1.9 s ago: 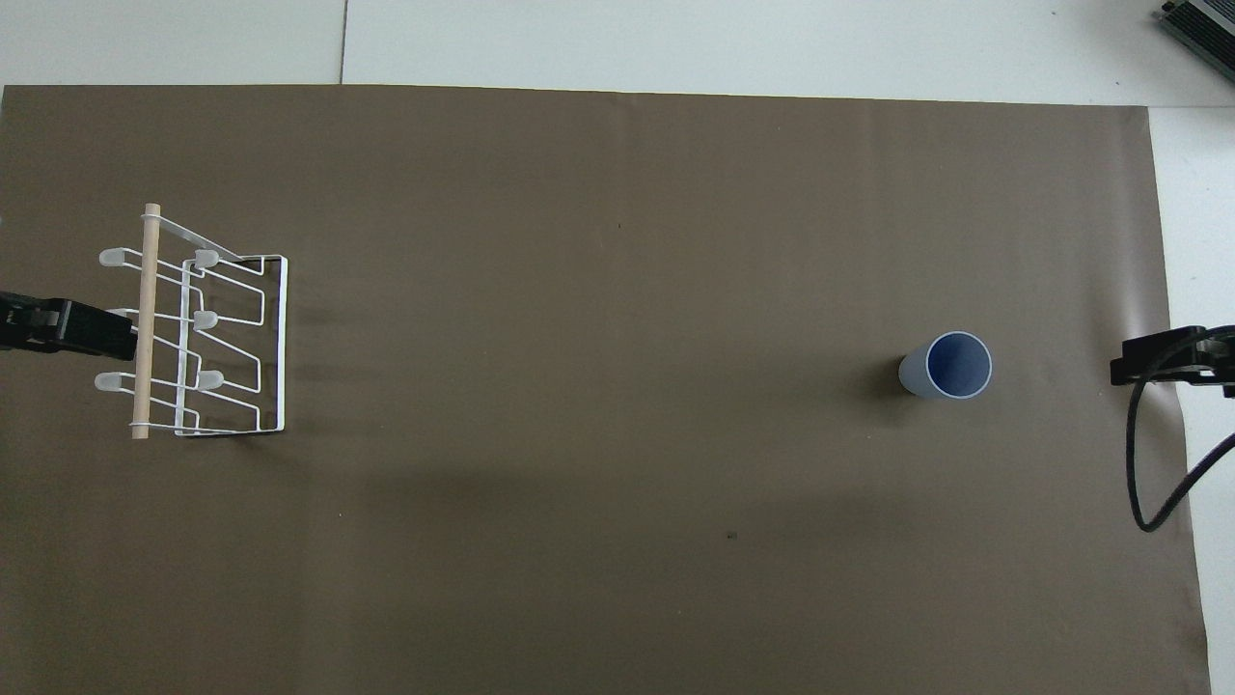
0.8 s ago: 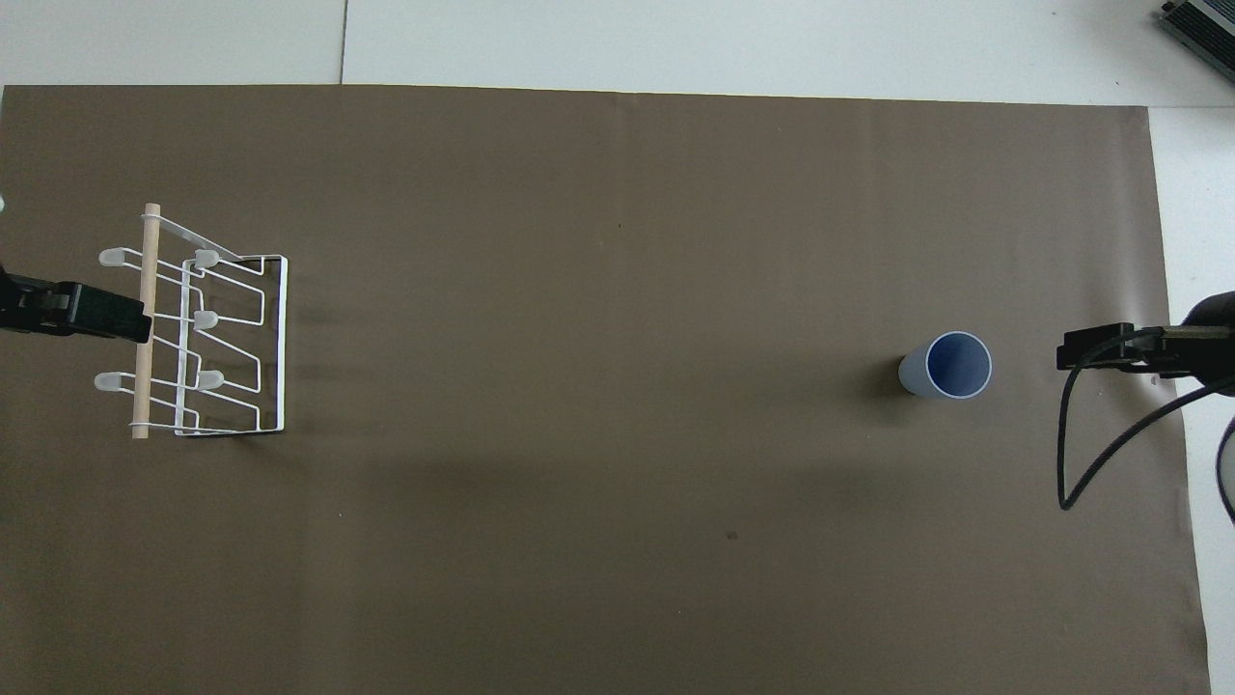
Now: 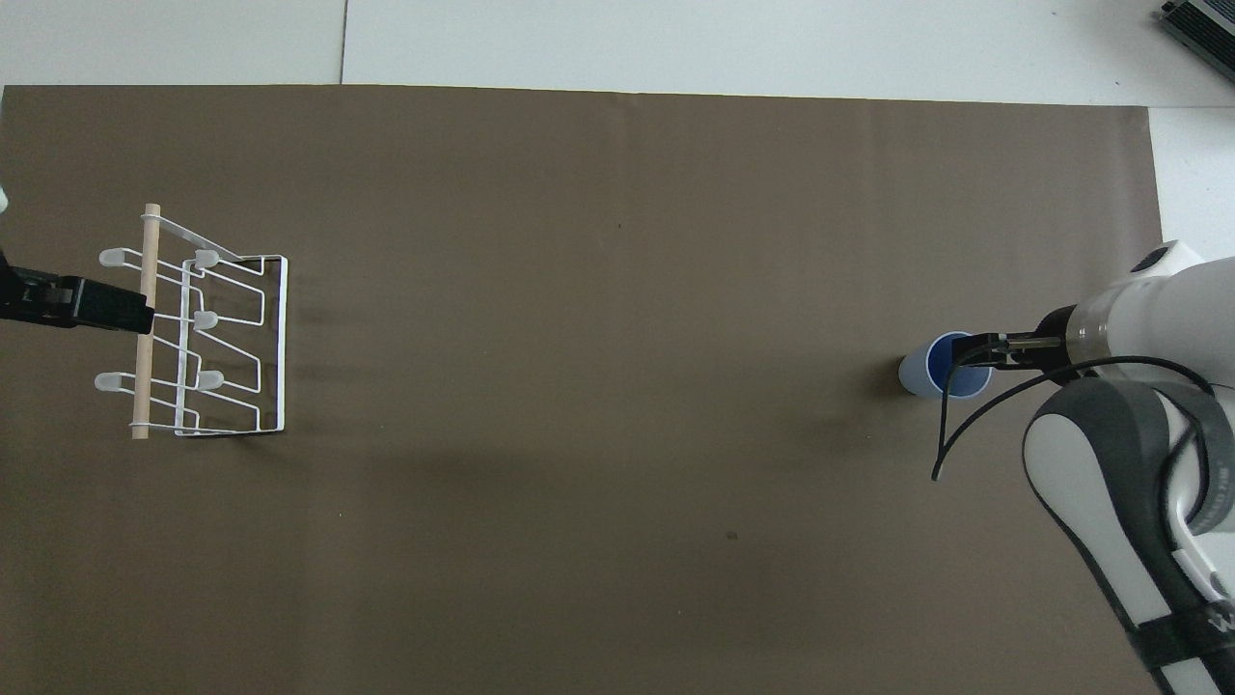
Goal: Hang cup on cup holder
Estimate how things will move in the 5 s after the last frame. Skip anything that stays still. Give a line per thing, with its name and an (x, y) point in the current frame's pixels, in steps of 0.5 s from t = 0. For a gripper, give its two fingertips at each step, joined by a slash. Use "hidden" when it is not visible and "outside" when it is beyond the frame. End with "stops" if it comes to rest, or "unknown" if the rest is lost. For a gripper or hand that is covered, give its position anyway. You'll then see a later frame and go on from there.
light blue cup: (947, 365) (947, 365) (947, 365) (947, 365) (947, 365) (944, 373) (942, 385) (927, 378) (875, 361) (800, 345) (695, 339)
robot's left gripper: (138, 318)/(27, 306) (141, 317)/(32, 304) (144, 318)/(36, 305) (146, 318)/(37, 304) (148, 316)/(40, 302) (149, 316)/(41, 302) (149, 316)/(41, 302) (153, 318)/(45, 304) (155, 317)/(47, 304) (193, 306)/(97, 326) (247, 278)/(186, 355)
robot's right gripper: (1035, 358)/(955, 356) (984, 348)/(910, 349) (962, 360)/(890, 363) (956, 367)/(885, 370) (947, 384)/(888, 386) (927, 390)/(905, 390) (920, 390)/(915, 390) (903, 379)/(899, 379) (866, 361)/(862, 362) (780, 348)/(777, 349) (677, 339)/(674, 339)

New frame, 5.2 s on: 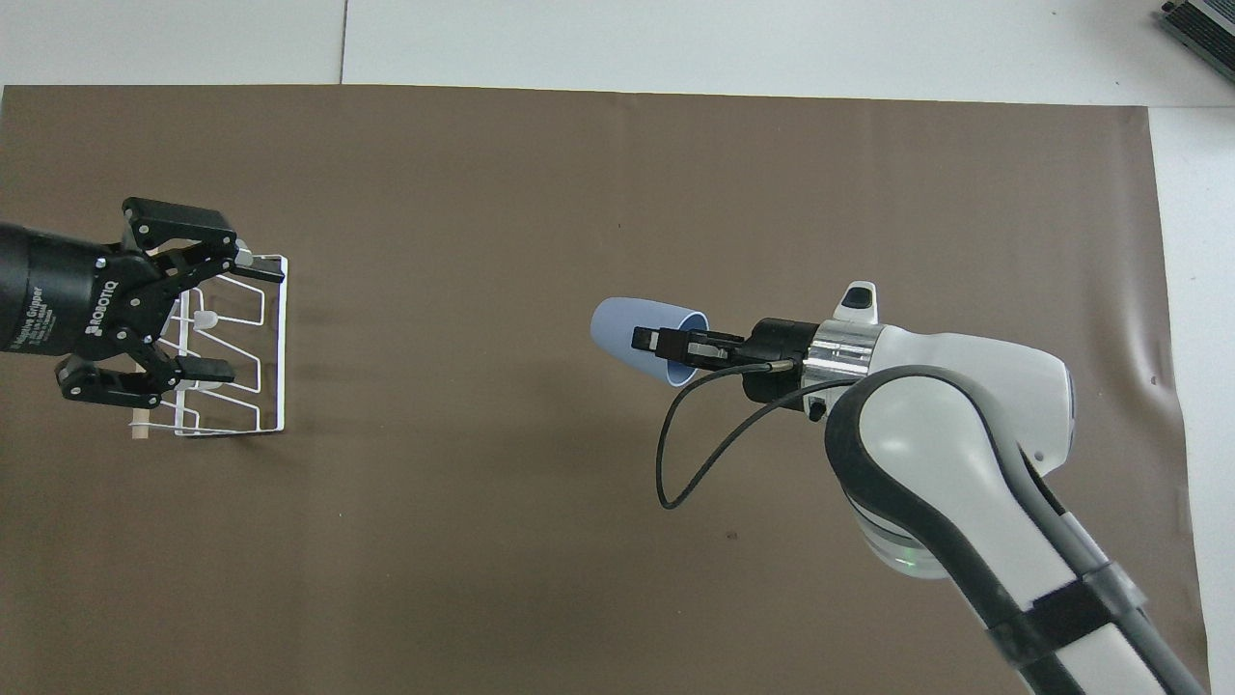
light blue cup: (650, 338) (558, 334) (482, 340) (427, 366) (417, 369) (416, 367) (421, 363) (421, 363) (421, 363) (419, 363) (391, 361)
robot's left gripper: (273, 274)/(226, 365) (321, 313)/(293, 413) (360, 278)/(347, 380) (392, 270)/(378, 372) (400, 281)/(378, 385) (404, 293)/(386, 379) (404, 299)/(388, 374) (404, 299)/(388, 374) (403, 299)/(387, 373) (404, 299)/(388, 373) (379, 299)/(359, 370)
robot's right gripper: (637, 338)/(634, 338) (549, 331)/(547, 330) (471, 336)/(468, 335) (415, 365)/(412, 364) (409, 367)/(405, 366) (413, 360)/(410, 359) (413, 360)/(410, 358) (413, 360)/(410, 358) (417, 359)/(412, 356) (446, 371)/(407, 340) (454, 375)/(408, 339)

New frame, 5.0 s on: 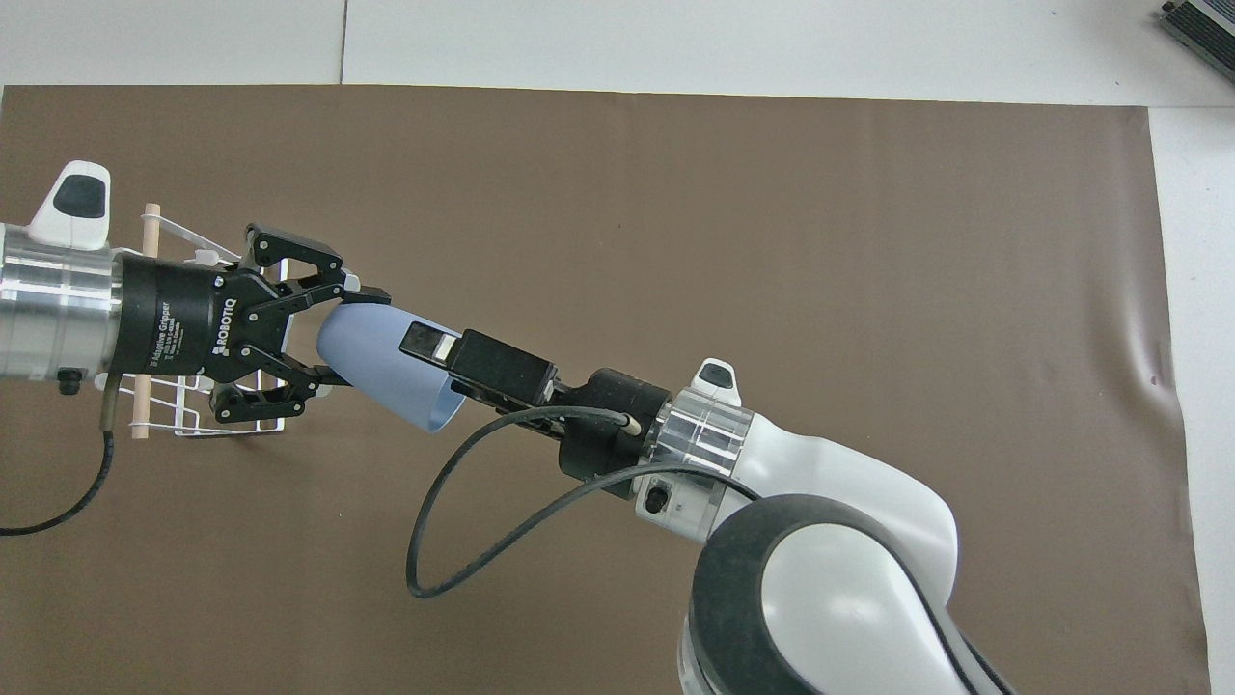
light blue cup: (396, 363) (329, 340) (258, 325) (214, 290) (184, 233) (183, 205) (189, 217) (195, 236) (208, 256) (235, 266) (235, 266)
robot's left gripper: (382, 299)/(363, 370) (312, 273)/(284, 337) (246, 253)/(198, 305) (211, 225)/(148, 265) (171, 163)/(107, 196) (169, 138)/(111, 168) (175, 157)/(118, 184) (182, 177)/(125, 203) (193, 198)/(133, 224) (194, 189)/(111, 221) (195, 198)/(100, 224)
robot's right gripper: (454, 375)/(408, 339) (455, 374)/(410, 338) (481, 359)/(419, 342) (532, 332)/(451, 353) (668, 319)/(596, 370) (861, 264)/(789, 313) (1077, 284)/(989, 314) (1148, 317)/(1047, 328) (1127, 321)/(1029, 327) (1149, 326)/(1051, 328) (1159, 328)/(1060, 328)

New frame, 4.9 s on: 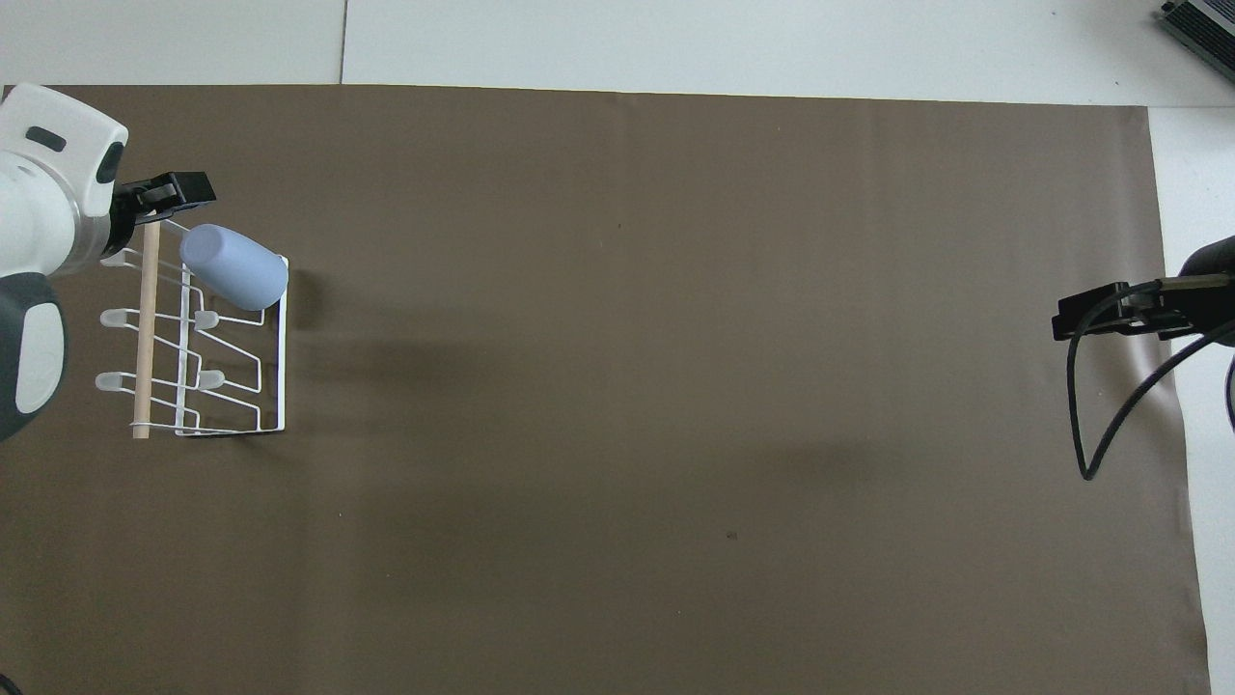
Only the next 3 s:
robot's left gripper: (192, 193)/(99, 220) (170, 235)/(60, 244) (156, 317)/(43, 310) (162, 328)/(52, 328) (160, 343)/(50, 335) (163, 346)/(54, 338) (155, 346)/(44, 338)
robot's right gripper: (1159, 328)/(1060, 328) (1173, 323)/(1072, 322) (1216, 325)/(1108, 325) stops

